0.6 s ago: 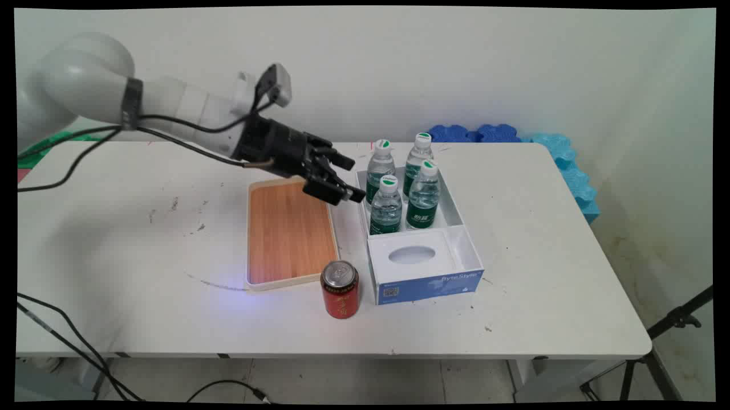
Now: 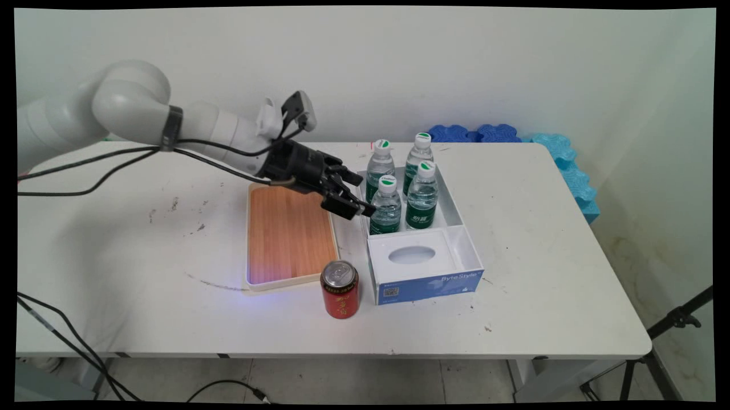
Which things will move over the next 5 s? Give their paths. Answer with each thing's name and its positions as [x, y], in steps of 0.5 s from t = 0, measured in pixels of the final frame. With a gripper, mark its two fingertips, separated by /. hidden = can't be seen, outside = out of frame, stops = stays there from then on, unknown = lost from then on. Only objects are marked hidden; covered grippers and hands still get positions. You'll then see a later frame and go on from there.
water bottle with green label: [386, 212] [386, 210] [386, 209] [386, 202] [384, 190] [361, 161] [325, 137] [300, 139] [293, 162] [293, 193] [297, 214]
black robot gripper: [373, 212]/[362, 180] [382, 213]/[372, 186] [390, 214]/[382, 192] [392, 205]/[384, 187] [390, 190]/[382, 173] [365, 161]/[359, 143] [324, 137]/[321, 117] [297, 140]/[295, 119] [291, 164]/[288, 142] [292, 195]/[290, 173] [297, 217]/[294, 195]

